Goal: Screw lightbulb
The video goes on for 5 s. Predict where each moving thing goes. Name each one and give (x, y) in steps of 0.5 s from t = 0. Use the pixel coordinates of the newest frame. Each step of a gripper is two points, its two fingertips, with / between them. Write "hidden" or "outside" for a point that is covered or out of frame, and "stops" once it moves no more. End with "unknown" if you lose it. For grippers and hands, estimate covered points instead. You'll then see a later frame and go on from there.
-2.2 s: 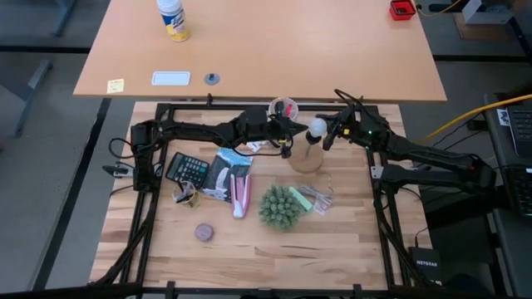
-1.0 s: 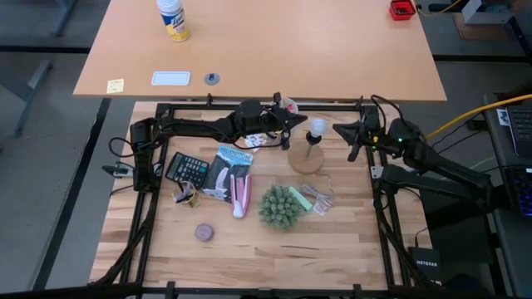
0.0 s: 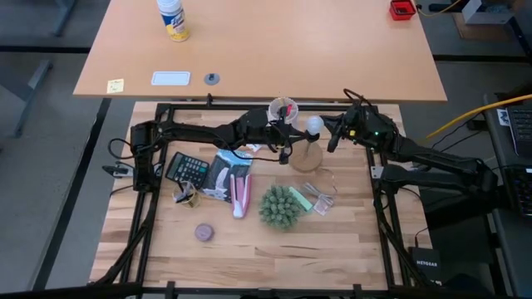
robot's left gripper: (309, 135)/(309, 136) (307, 118)/(307, 118) (306, 115)/(306, 115) (306, 127)/(306, 128) (305, 126)/(305, 127) (306, 118)/(306, 118) (307, 126)/(307, 126) (307, 132)/(307, 132) (304, 116)/(304, 116) (307, 126)/(307, 126) (307, 134)/(307, 134)
robot's right gripper: (319, 118)/(319, 117) (336, 119)/(336, 118) (327, 121)/(327, 120) (317, 119)/(317, 118) (322, 111)/(323, 111) (334, 124)/(334, 123) (323, 125)/(323, 124) (317, 121)/(318, 120) (331, 122)/(331, 121) (323, 130)/(323, 129) (322, 122)/(323, 122)

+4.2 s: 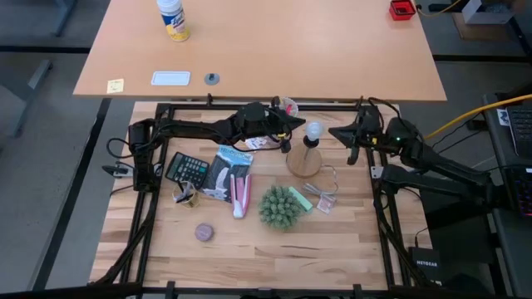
bundled power cord with white tag: (321, 194) (322, 193) (324, 191) (325, 190) (325, 190) (326, 190) (328, 184) (328, 184) (328, 184) (328, 184) (330, 180)
robot's left gripper: (306, 121)/(306, 121) (306, 127)/(307, 127) (308, 137)/(308, 137) (308, 132)/(308, 132) (302, 115)/(302, 115) (304, 124)/(304, 124) (307, 133)/(307, 133) (307, 126)/(307, 126) (302, 116)/(303, 116) (304, 124)/(304, 124) (307, 138)/(307, 138)
robot's right gripper: (330, 129)/(330, 129) (321, 127)/(321, 126) (321, 122)/(321, 121) (331, 119)/(332, 118) (327, 129)/(327, 128) (320, 127)/(320, 126) (321, 122)/(322, 121) (330, 120)/(330, 119) (326, 127)/(326, 127) (320, 122)/(320, 122) (318, 117)/(318, 117)

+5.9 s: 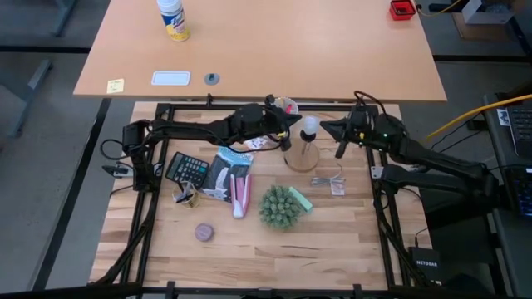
bundled power cord with white tag: (330, 180) (331, 173) (331, 172) (331, 172) (331, 169) (331, 165) stops
robot's left gripper: (302, 116)/(302, 116) (304, 128)/(304, 128) (305, 132)/(305, 132) (301, 112)/(301, 112) (302, 122)/(302, 122) (303, 132)/(304, 132) (301, 123)/(301, 123) (300, 115)/(300, 116) (302, 128)/(302, 129) (299, 123)/(299, 124) (301, 117)/(301, 118)

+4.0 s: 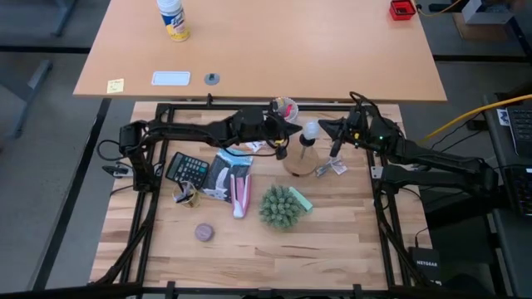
robot's left gripper: (302, 128)/(302, 129) (299, 123)/(299, 124) (301, 117)/(301, 118) (304, 128)/(304, 128) (303, 127)/(303, 127) (300, 115)/(300, 115) (303, 122)/(303, 122) (303, 124)/(303, 124) (304, 130)/(304, 130) (304, 125)/(304, 126) (297, 113)/(297, 113)

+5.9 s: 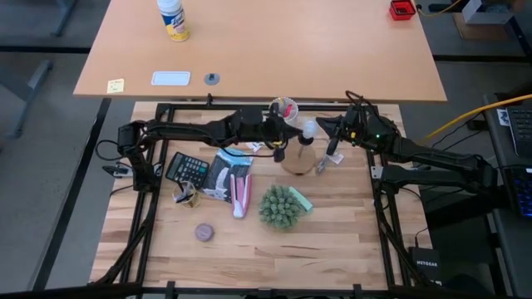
bundled power cord with white tag: (328, 157) (328, 156) (327, 155) (327, 155) (325, 148) stops
robot's left gripper: (302, 129)/(302, 129) (303, 135)/(303, 135) (299, 122)/(299, 122) (299, 120)/(299, 120) (301, 131)/(302, 132) (304, 132)/(304, 132) (299, 109)/(299, 110) (302, 120)/(302, 121) (306, 132)/(306, 133) (302, 112)/(302, 112) (300, 117)/(301, 117)
robot's right gripper: (317, 119)/(317, 118) (317, 117)/(318, 116) (325, 121)/(325, 121) (314, 133)/(314, 132) (317, 125)/(317, 125) (317, 125)/(317, 124) (318, 129)/(318, 129) (317, 125)/(317, 125) (320, 120)/(320, 120) (326, 124)/(326, 123) (315, 126)/(315, 125)

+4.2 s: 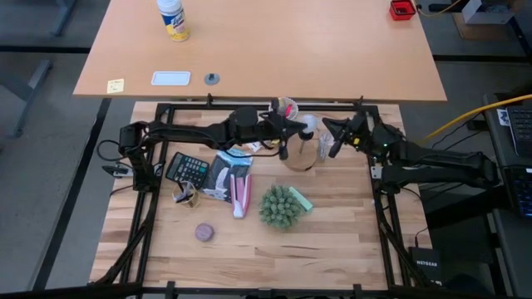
robot's left gripper: (307, 127)/(307, 127) (299, 110)/(299, 110) (301, 119)/(301, 119) (302, 121)/(302, 122) (303, 124)/(303, 125) stops
robot's right gripper: (323, 119)/(323, 119) (320, 127)/(321, 127) (316, 124)/(316, 124) (317, 123)/(317, 123) (318, 123)/(318, 122) (318, 124)/(318, 123) (313, 134)/(318, 127) (310, 137)/(316, 128) (304, 132)/(311, 123) stops

